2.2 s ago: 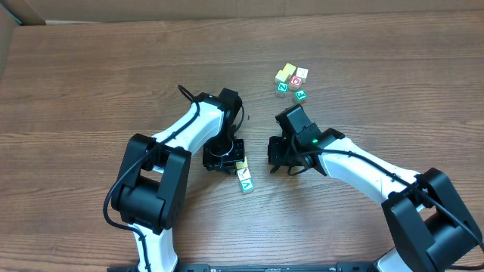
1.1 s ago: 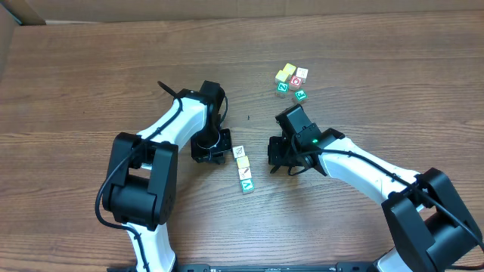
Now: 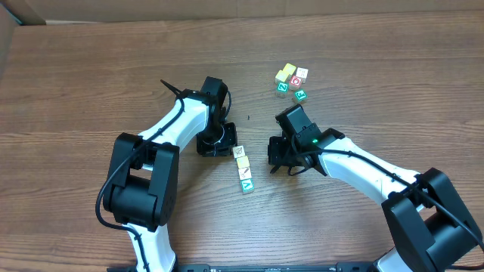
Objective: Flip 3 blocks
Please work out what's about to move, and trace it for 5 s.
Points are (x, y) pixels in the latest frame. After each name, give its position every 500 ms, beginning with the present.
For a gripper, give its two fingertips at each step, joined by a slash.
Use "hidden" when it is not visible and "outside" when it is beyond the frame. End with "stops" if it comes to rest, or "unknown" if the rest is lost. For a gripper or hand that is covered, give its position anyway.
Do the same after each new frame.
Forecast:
robot's left gripper: (229, 154)/(229, 154) (231, 154)/(232, 154) (232, 154)/(232, 154) (231, 154)/(231, 154) (233, 155)/(234, 155) (221, 157)/(223, 156) (190, 154)/(195, 152) (155, 144)/(184, 136) (148, 153)/(188, 142) (153, 154)/(191, 143) (157, 155)/(194, 144)
robot's right gripper: (271, 155)/(272, 155) (271, 155)/(272, 155) (271, 155)/(272, 155) (271, 155)/(272, 155) (271, 155)/(272, 155) (269, 155)/(276, 156) (286, 160)/(301, 162) (284, 156)/(311, 157) (260, 172)/(260, 172) (233, 189)/(233, 189) (225, 181)/(225, 181)

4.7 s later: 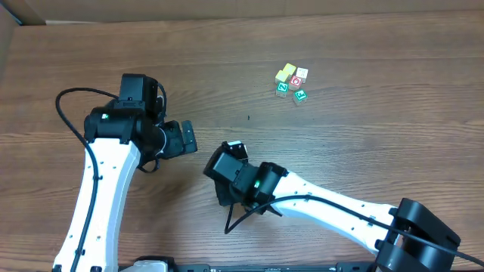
robot's right gripper: (230, 187)/(230, 187) (229, 184)/(229, 184) (232, 185)/(232, 185) (233, 183)/(233, 183) (234, 179)/(234, 179) (237, 177)/(237, 177) (238, 178)/(238, 178) (240, 166)/(240, 166) (267, 155)/(267, 155) (260, 171)/(260, 171) (255, 174)/(255, 174)

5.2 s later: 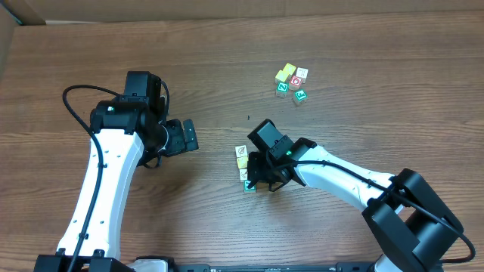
robot's right gripper: (254, 175)/(254, 175) (262, 180)/(262, 180) (256, 187)/(256, 187) (257, 173)/(257, 173) (254, 170)/(254, 170) (258, 172)/(258, 172) (252, 167)/(252, 167) (238, 176)/(238, 176) stops

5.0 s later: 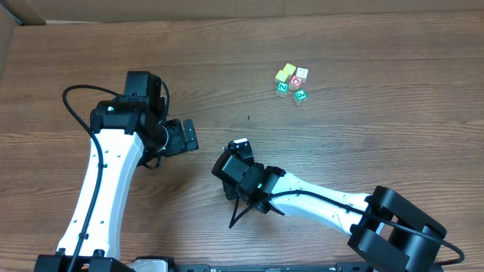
robot's left gripper: (156, 155)/(194, 143) (156, 155)/(194, 143) (156, 155)/(194, 143) (156, 155)/(194, 143) (156, 155)/(194, 143) (189, 147)/(190, 147) (221, 183)/(221, 183) (232, 180)/(232, 180) (235, 172)/(235, 172) (236, 170)/(236, 170) (228, 183)/(228, 183)
robot's right gripper: (236, 178)/(236, 178) (239, 178)/(239, 178) (231, 176)/(231, 176) (262, 161)/(262, 161) (280, 160)/(280, 160) (280, 157)/(280, 157) (273, 160)/(273, 160) (268, 161)/(269, 161) (264, 168)/(264, 168) (260, 171)/(261, 171) (263, 177)/(263, 177)

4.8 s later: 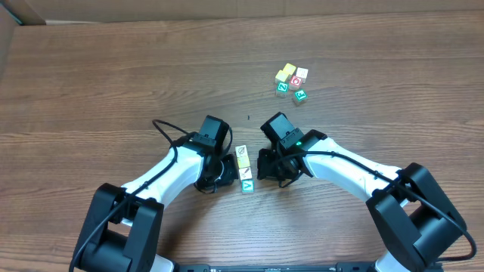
robot's left gripper: (230, 181)/(230, 181) (232, 185)/(232, 185) (237, 187)/(237, 187) (236, 188)/(236, 188) (237, 188)/(237, 188) (239, 190)/(239, 190) (229, 184)/(229, 184) (183, 161)/(218, 150) stops
robot's right gripper: (263, 175)/(263, 175) (261, 181)/(261, 181) (256, 182)/(257, 182) (256, 187)/(256, 187) (256, 185)/(257, 185) (257, 185)/(257, 185) (264, 185)/(268, 185) (279, 148)/(313, 151) (285, 145)/(319, 149) stops

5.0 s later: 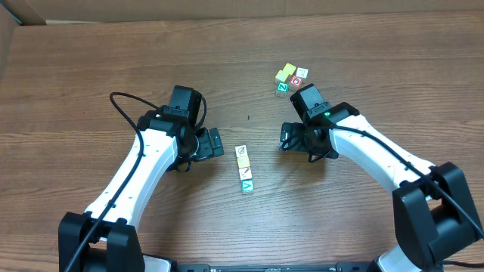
robot's left gripper: (182, 161)/(217, 150) (182, 161)/(217, 150) (182, 161)/(216, 150) (182, 161)/(216, 150) (182, 161)/(216, 150) (182, 161)/(216, 150) (182, 161)/(216, 150) (182, 161)/(216, 150) (182, 161)/(216, 150) (182, 161)/(216, 150) (163, 144)/(202, 133)
robot's right gripper: (285, 144)/(320, 149) (292, 119)/(330, 124) (332, 126)/(370, 125) (417, 125)/(454, 128) (438, 159)/(481, 145) (410, 151)/(452, 142) (356, 153)/(397, 143) (351, 157)/(393, 148) stops

